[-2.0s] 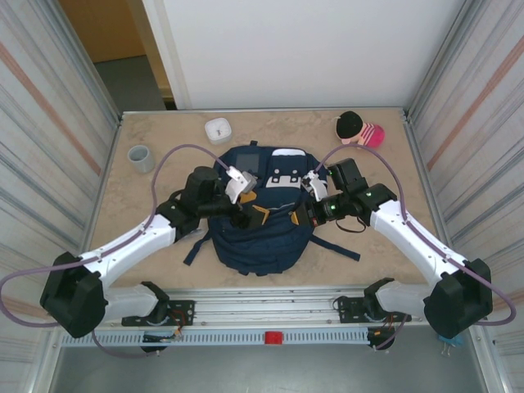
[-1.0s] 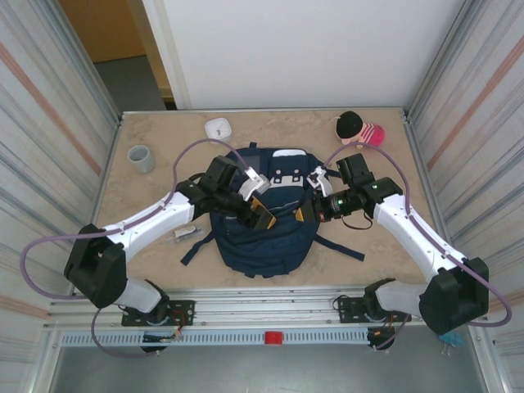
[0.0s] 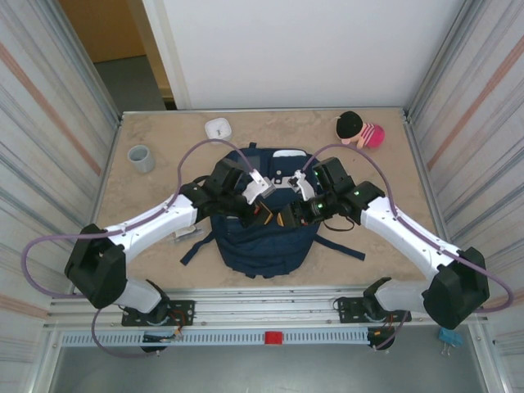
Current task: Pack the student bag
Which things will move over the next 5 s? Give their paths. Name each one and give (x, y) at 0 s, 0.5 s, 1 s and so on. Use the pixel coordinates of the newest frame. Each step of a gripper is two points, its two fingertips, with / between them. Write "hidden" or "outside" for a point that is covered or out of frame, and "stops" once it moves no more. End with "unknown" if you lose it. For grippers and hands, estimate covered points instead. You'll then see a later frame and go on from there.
navy blue backpack: (268, 210) (264, 214) (264, 214) (264, 213) (263, 213) (264, 213) (270, 215) (275, 217) (280, 219) (280, 216) (291, 206)
robot's left gripper: (267, 210)/(268, 211) (261, 215)/(261, 216) (261, 215)/(262, 218) (250, 215)/(262, 222) (251, 226)/(266, 228) (273, 221)/(278, 222) (247, 225)/(247, 225) (232, 226)/(232, 226) (243, 224)/(243, 224) (232, 203)/(232, 203) (239, 174)/(241, 175)
robot's right gripper: (280, 222)/(285, 221) (300, 200)/(310, 206) (289, 206)/(291, 208) (289, 204)/(289, 205) (288, 204)/(289, 205) (288, 206)/(288, 206) (309, 202)/(310, 203) (312, 193)/(324, 195) (273, 231)/(283, 213) (276, 211)/(277, 209) (291, 182)/(292, 181)

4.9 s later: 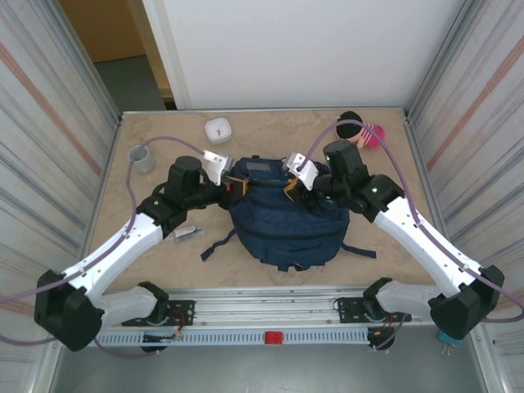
navy blue backpack: (289, 214) (298, 178) (302, 183) (305, 187) (308, 179) (307, 180) (299, 190) (291, 200) (286, 206) stops
small clear plastic case: (185, 234) (185, 234) (185, 234) (185, 234) (185, 234) (185, 234) (193, 229) (200, 224) (207, 220) (213, 219) (233, 206)
robot's left gripper: (238, 178)/(238, 178) (199, 172)/(221, 172) (171, 212)/(199, 209) (170, 205)/(196, 218) (172, 215)/(189, 238) (176, 218)/(188, 240) (181, 225)/(188, 236) (187, 208)/(197, 218) (198, 211)/(210, 218) (200, 210)/(212, 216) (216, 198)/(227, 203)
robot's right gripper: (288, 188)/(289, 186) (314, 141)/(315, 140) (311, 150)/(312, 148) (315, 149)/(316, 147) (321, 143)/(322, 142) (319, 144)/(321, 142) (315, 149)/(316, 148) (286, 188)/(287, 187) (265, 207)/(271, 201) (262, 204)/(267, 199) (277, 185)/(278, 185)

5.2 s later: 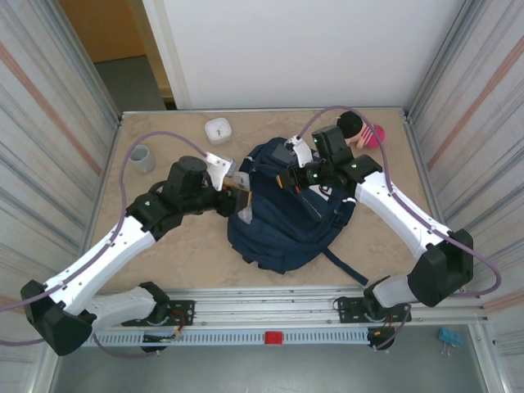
navy blue backpack: (288, 205) (288, 205) (290, 206) (291, 207) (290, 209) (289, 210) (287, 212) (276, 211) (272, 211) (271, 208) (269, 201)
small clear plastic case: (244, 198) (263, 183) (266, 192) (279, 197) hidden hidden hidden hidden hidden hidden hidden
robot's left gripper: (233, 185)/(244, 189) (250, 173)/(262, 173) (248, 183)/(264, 178) (258, 187)/(265, 184) (248, 188)/(261, 183) (220, 180)/(236, 172) (249, 197)/(252, 195) (237, 213)/(240, 212) (229, 218)/(247, 217) (226, 206)/(234, 231) (232, 217)/(231, 234)
robot's right gripper: (280, 180)/(281, 179) (279, 179)/(279, 179) (279, 180)/(280, 180) (279, 180)/(280, 179) (279, 184)/(280, 184) (303, 197)/(322, 191) (317, 220)/(332, 225) (302, 208)/(309, 212) (304, 188)/(315, 193) (291, 242)/(297, 221) (293, 256)/(291, 237)

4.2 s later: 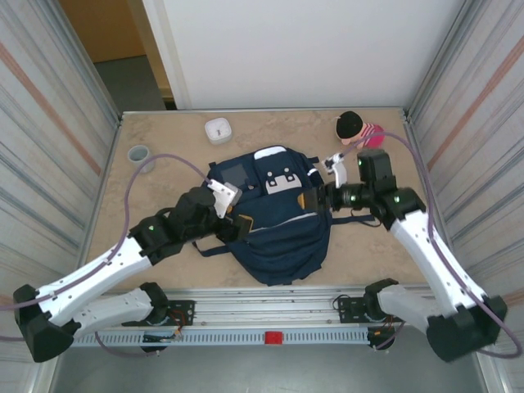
navy blue backpack: (272, 212) (270, 205) (268, 198) (267, 194) (268, 194) (267, 197) (262, 204) (258, 210) stops
robot's left gripper: (225, 203)/(244, 213) (224, 211)/(226, 238) (238, 229)/(237, 232) (238, 213)/(243, 234) (240, 200)/(241, 221) (254, 220)/(254, 220) (252, 221)/(252, 221) (252, 225)/(252, 225) (261, 225)/(261, 226) (251, 214)/(264, 227) (248, 208)/(255, 231)
robot's right gripper: (300, 200)/(312, 195) (289, 257)/(290, 235) (296, 248)/(294, 230) (299, 231)/(301, 213) (294, 241)/(296, 222) (303, 228)/(321, 212) (318, 224)/(337, 235) (316, 231)/(333, 248) (310, 222)/(325, 240) (316, 226)/(319, 229) (315, 225)/(317, 228)

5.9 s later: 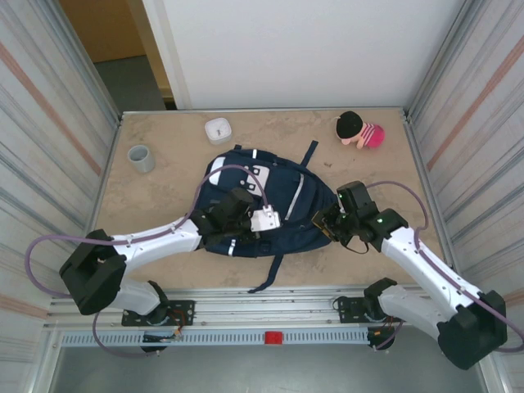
navy blue backpack: (264, 205) (258, 215) (260, 215) stops
robot's right gripper: (318, 222)/(324, 228) (296, 234)/(312, 237) (276, 224)/(292, 227) (284, 218)/(293, 221) (286, 217)/(297, 219) (291, 216)/(292, 217) (286, 220)/(299, 221) (283, 222)/(295, 221) (288, 218)/(298, 217) (294, 215)/(299, 214) (296, 215)/(305, 212)

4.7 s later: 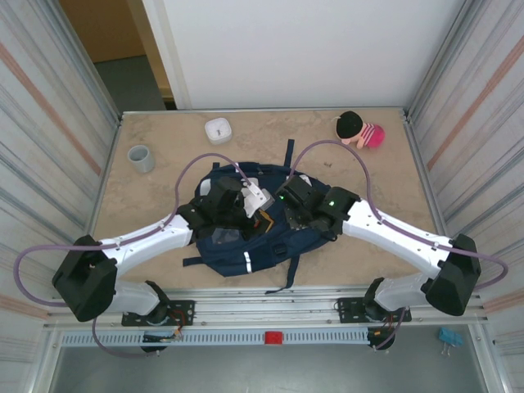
navy blue backpack: (263, 218) (261, 218) (258, 219) (258, 219) (257, 219) (256, 219) (254, 219) (253, 219) (249, 217) (248, 215) (245, 215)
robot's left gripper: (269, 217)/(269, 217) (266, 216)/(266, 217) (258, 219)/(259, 219) (259, 220)/(260, 220) (259, 219)/(260, 219) (257, 214)/(257, 214) (216, 225)/(235, 227) (195, 244)/(214, 236) (196, 199)/(213, 190) (201, 218)/(214, 207) (232, 232)/(237, 225)
robot's right gripper: (294, 215)/(305, 213) (299, 216)/(303, 214) (310, 213)/(319, 211) (283, 225)/(295, 217) (287, 219)/(288, 219) (303, 211)/(304, 210) (300, 219)/(301, 218) (289, 229)/(290, 229) (264, 244)/(265, 244) (256, 241)/(256, 241) (253, 245)/(254, 245)

